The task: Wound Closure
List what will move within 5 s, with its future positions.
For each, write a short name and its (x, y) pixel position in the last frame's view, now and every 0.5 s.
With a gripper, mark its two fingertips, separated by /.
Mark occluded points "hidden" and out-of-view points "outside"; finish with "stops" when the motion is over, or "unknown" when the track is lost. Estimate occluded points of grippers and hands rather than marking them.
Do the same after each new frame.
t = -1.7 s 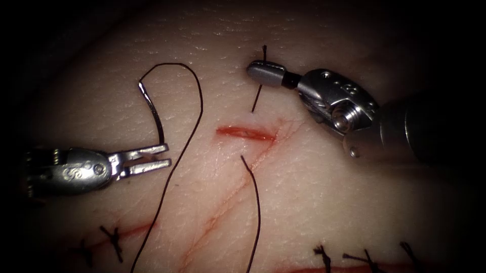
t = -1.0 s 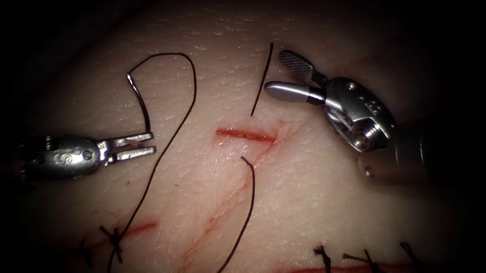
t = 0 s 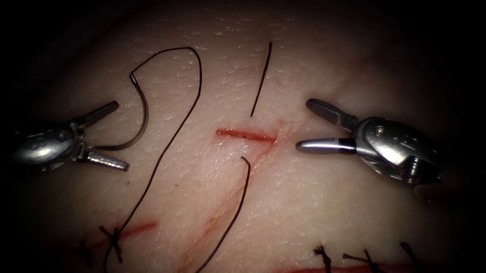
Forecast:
curved suture needle: (134, 121) (134, 121) (134, 121) (134, 121) (134, 121) (135, 121) (136, 125) (137, 128) (139, 128) (144, 128) (147, 127)
black suture thread: (188, 157) (188, 157) (188, 157) (187, 156) (186, 154) (184, 152) (180, 139) (187, 117) (208, 103) (220, 99) (227, 95)
left gripper: (118, 105)/(128, 167) (129, 114)/(127, 166) (140, 124)/(126, 164) (146, 132)/(130, 162) (148, 139)/(137, 159) (150, 146)/(144, 157) (144, 115)/(142, 122) (152, 79)/(152, 88) (185, 72)/(186, 81) (213, 63)/(215, 72) (225, 65)/(229, 73)
right gripper: (307, 102)/(297, 146) (306, 108)/(296, 152) (304, 114)/(295, 158) (304, 115)/(295, 160) (305, 114)/(295, 159) (306, 113)/(295, 158) (303, 93)/(295, 142) (270, 89)/(266, 123) (213, 116)/(213, 124) (185, 131)/(185, 140) (176, 120)/(173, 136)

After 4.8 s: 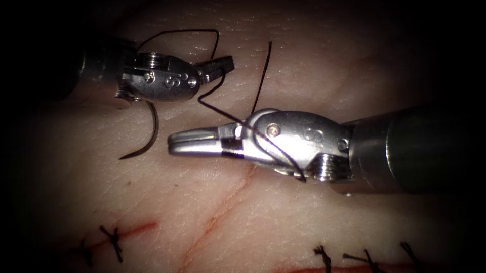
curved suture needle: (147, 127) (147, 126) (148, 124) (146, 126) (145, 129) (150, 132) (154, 127) (154, 131) (156, 134) (158, 135) (160, 136)
black suture thread: (228, 97) (226, 91) (225, 86) (219, 88) (215, 93) (225, 89) (227, 94) (221, 92) (216, 99) (216, 105) (216, 106)
left gripper: (230, 58)/(233, 67) (218, 74)/(222, 82) (207, 90)/(210, 98) (181, 90)/(186, 101) (161, 77)/(167, 91) (198, 49)/(203, 62) (208, 62)/(212, 73) (199, 91)/(201, 99) (192, 126)/(195, 134) (193, 138)/(196, 146) (194, 135)/(197, 144)
right gripper: (169, 140)/(169, 149) (188, 91)/(179, 118) (208, 42)/(190, 87) (222, 35)/(203, 85) (226, 59)/(211, 107) (204, 94)/(200, 144) (189, 105)/(195, 162) (202, 78)/(199, 133) (227, 66)/(212, 115) (246, 68)/(225, 111) (258, 68)/(234, 104)

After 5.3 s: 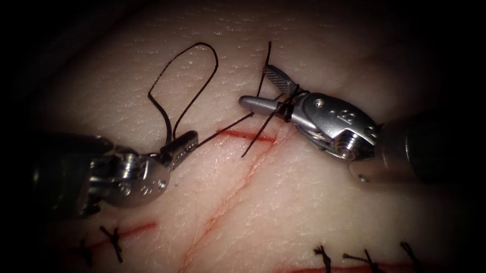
curved suture needle: (161, 137) (167, 137) (174, 137) (179, 136) (179, 136) (177, 137) (175, 133) (180, 109) (189, 75) (194, 55) (194, 55)
black suture thread: (216, 107) (216, 98) (216, 89) (216, 81) (220, 78) (223, 79) (227, 86) (231, 92) (237, 101) (241, 106) (239, 108)
left gripper: (194, 133)/(197, 143) (186, 104)/(189, 114) (178, 75)/(181, 85) (172, 52)/(175, 61) outside outside outside outside outside outside outside
right gripper: (265, 68)/(239, 100) (256, 78)/(238, 100) (247, 87)/(236, 101) (240, 100)/(235, 106) (242, 124)/(238, 129) (240, 148)/(236, 154) (230, 172)/(226, 178) (224, 188)/(220, 195) (221, 195)/(217, 201) (220, 200)/(216, 207) (213, 204)/(209, 211)

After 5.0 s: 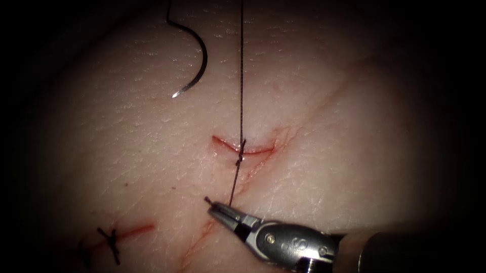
curved suture needle: (194, 55) (194, 52) (172, 67) (150, 81) (134, 94) (143, 104) (149, 108) (150, 107) (150, 107) (151, 106) (155, 109)
black suture thread: (239, 108) (241, 118) (234, 122) (226, 127) (221, 134) (218, 134) (217, 134) (216, 140) (212, 143) (208, 147) (208, 146)
left gripper: outside outside outside outside (194, 111)/(195, 121) (209, 102)/(211, 111) (211, 91)/(212, 100) (209, 91)/(210, 100) (206, 93)/(207, 102) (200, 94)/(201, 103) (193, 104)/(194, 114)
right gripper: (213, 204)/(209, 211) (234, 197)/(213, 247) (235, 159)/(221, 194) (236, 121)/(229, 140) (231, 85)/(229, 93) (201, 91)/(201, 100) (197, 147)/(200, 157) (201, 185)/(217, 201) (201, 197)/(229, 221) (212, 217)/(225, 226) (225, 211)/(231, 215)

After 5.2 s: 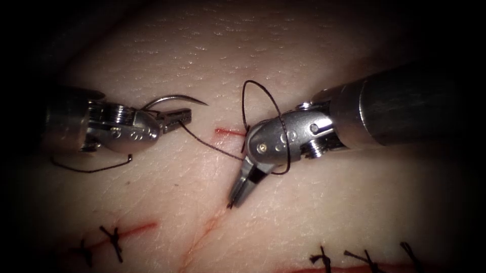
curved suture needle: (157, 111) (154, 117) (154, 118) (154, 119) (157, 131) (165, 162) (163, 172) (161, 172) (159, 175) (158, 167) (157, 152)
black suture thread: (209, 144) (182, 148) (173, 165) (164, 183) (157, 195) (156, 200) (157, 199) (158, 199) (157, 198) (158, 192) (165, 164)
left gripper: (190, 111)/(191, 121) (166, 179)/(167, 189) outside outside outside outside outside outside outside outside outside
right gripper: (230, 202)/(236, 206) (235, 177)/(241, 182) (239, 159)/(245, 165) (244, 141)/(249, 147) (246, 127)/(252, 133) (247, 118)/(253, 123) (248, 106)/(254, 112) (250, 106)/(255, 111) (253, 105)/(259, 111) (260, 76)/(270, 97) (280, 42)/(292, 86)

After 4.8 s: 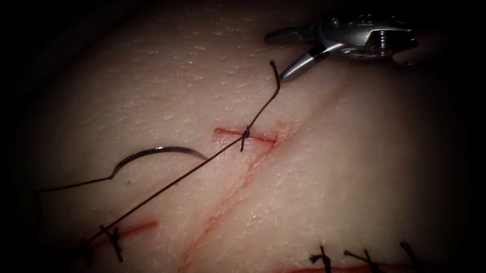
curved suture needle: (156, 155) (157, 147) (158, 138) (160, 128) (161, 123) (166, 118) (172, 114) (178, 110) (183, 105) (180, 104) (172, 106)
black suture thread: (161, 183) (171, 137) (180, 103) (184, 86) (185, 79) (185, 75) (200, 71) (214, 73) (219, 78) (217, 83) (209, 89)
left gripper: outside outside (157, 85)/(155, 103) (161, 63)/(159, 79) (155, 53)/(153, 69) (135, 25)/(134, 39) (159, 18)/(157, 30) (192, 46)/(191, 57) (210, 81)/(210, 90) (217, 104)/(216, 113) (215, 119)/(215, 129)
right gripper: (266, 38)/(281, 80) (301, 49)/(308, 95) (300, 48)/(301, 86) (242, 28)/(242, 44) (178, 29)/(178, 36) (147, 55)/(148, 64) (153, 78)/(155, 89) (170, 73)/(171, 100) (189, 56)/(187, 106) (206, 55)/(198, 109) (222, 65)/(208, 109)

